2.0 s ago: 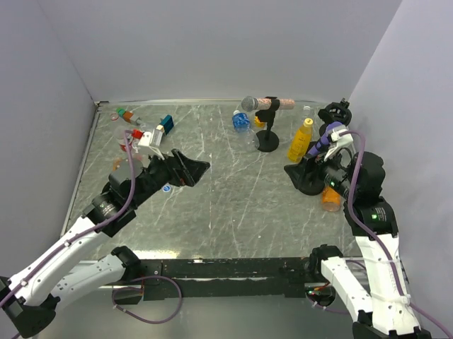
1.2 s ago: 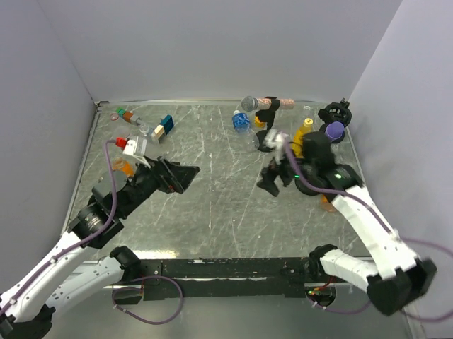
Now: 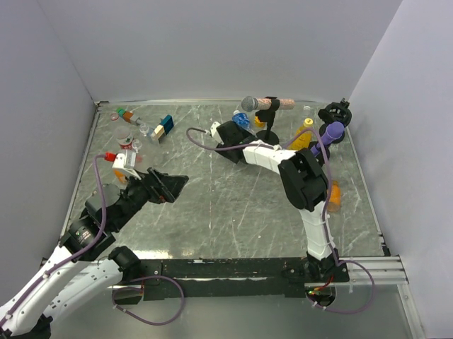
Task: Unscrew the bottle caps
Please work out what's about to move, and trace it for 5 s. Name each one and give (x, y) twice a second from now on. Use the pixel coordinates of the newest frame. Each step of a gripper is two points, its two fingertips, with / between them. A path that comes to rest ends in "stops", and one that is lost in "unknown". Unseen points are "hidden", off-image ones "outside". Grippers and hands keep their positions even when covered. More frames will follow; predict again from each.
clear bottle with blue label and white cap: (246, 129) (245, 129) (240, 166) (238, 180) (236, 185) (237, 183) (249, 191) (258, 197) (256, 180) (255, 176) (257, 187)
robot's left gripper: (168, 174)/(187, 176) (167, 176)/(186, 178) (167, 177)/(186, 179) (172, 182)/(190, 184) (173, 188)/(189, 191) (177, 194)/(193, 198) (191, 194)/(203, 205) (199, 188)/(211, 204) (200, 176)/(214, 195) (189, 166)/(206, 182) (192, 166)/(203, 178)
robot's right gripper: (239, 153)/(249, 137) (245, 148)/(251, 139) (246, 177)/(251, 168) (248, 209)/(256, 190) (238, 202)/(247, 184) (244, 196)/(248, 190) (252, 208)/(252, 198) (263, 214)/(262, 203) (262, 202)/(260, 191) (256, 192)/(253, 182) (259, 204)/(257, 194)

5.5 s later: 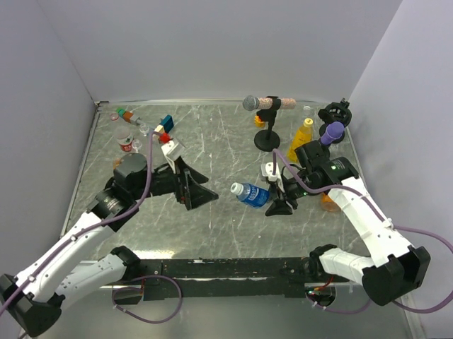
clear bottle with blue label and white cap: (258, 197) (258, 199) (258, 200) (258, 199) (256, 195) (256, 194) (256, 202) (258, 214) stops
robot's left gripper: (207, 179)/(217, 194) (225, 187)/(233, 202) (232, 187)/(238, 198) (235, 189)/(238, 195) (231, 187)/(235, 189) (225, 187)/(237, 186) (205, 191)/(215, 213) (224, 202)/(226, 228) (229, 197)/(231, 222) (235, 202)/(236, 217) (236, 205)/(237, 211)
robot's right gripper: (265, 214)/(264, 203) (266, 216)/(264, 205) (265, 217)/(263, 205) (265, 217)/(263, 206) (263, 213)/(262, 202) (263, 210)/(263, 200) (263, 221)/(262, 210) (264, 229)/(262, 219) stops

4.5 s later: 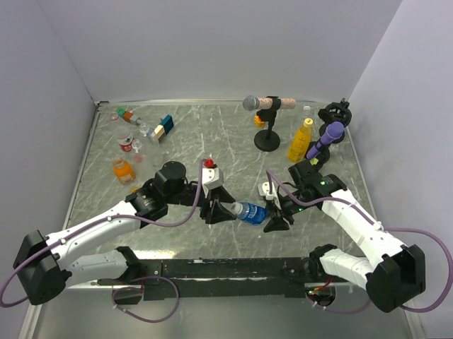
clear bottle with blue label and white cap: (258, 215) (257, 215) (256, 211) (255, 199) (252, 181) (250, 163) (249, 166) (250, 187) (250, 208) (248, 211) (246, 208)
robot's left gripper: (235, 202)/(236, 217) (236, 205)/(237, 211) (234, 199)/(238, 199) (210, 183)/(224, 194) (189, 176)/(208, 193) (199, 166)/(216, 186) (191, 156)/(209, 177) (189, 152)/(209, 172) (202, 180)/(212, 208) (207, 193)/(212, 224) (218, 193)/(221, 217)
robot's right gripper: (264, 230)/(261, 220) (264, 232)/(261, 221) (263, 229)/(261, 219) (264, 215)/(262, 205) (259, 171)/(258, 162) (255, 166)/(255, 157) (254, 193)/(253, 183) (248, 207)/(245, 197) (257, 226)/(253, 215) (256, 224)/(253, 213) (254, 220)/(251, 209)

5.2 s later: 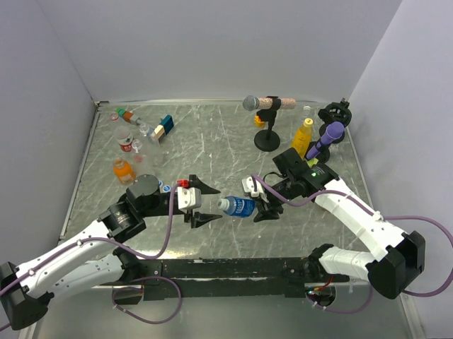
robot's left gripper: (220, 193)/(222, 215) (223, 204)/(224, 205) (221, 200)/(223, 201) (221, 196)/(236, 197) (211, 197)/(219, 225) (224, 191)/(227, 215) (229, 198)/(229, 212) (231, 200)/(232, 208) (229, 199)/(232, 204) (232, 198)/(237, 197) (235, 197)/(241, 194)

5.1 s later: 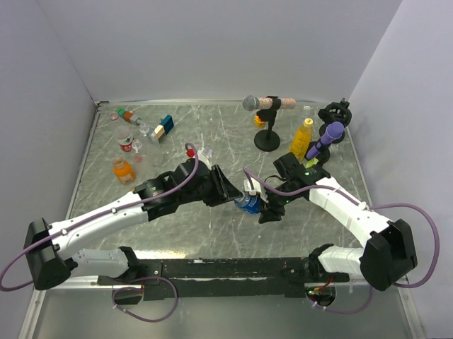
robot's left gripper: (235, 197)/(241, 194) (226, 201)/(239, 194) (211, 204)/(223, 218) (222, 192)/(229, 221) (237, 189)/(238, 210) (239, 200)/(239, 211) (239, 196)/(239, 213) (240, 199)/(239, 212) (239, 201)/(239, 209) (235, 201)/(240, 202) (226, 200)/(243, 198)

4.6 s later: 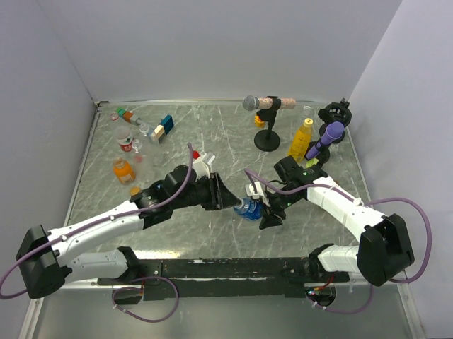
robot's left gripper: (235, 202)/(240, 201) (218, 197)/(235, 199) (194, 190)/(207, 215) (215, 193)/(222, 222) (233, 189)/(235, 211) (238, 194)/(238, 208) (239, 196)/(239, 207) (239, 197)/(238, 208) (239, 199)/(239, 207) (235, 198)/(240, 201) (230, 197)/(242, 199)

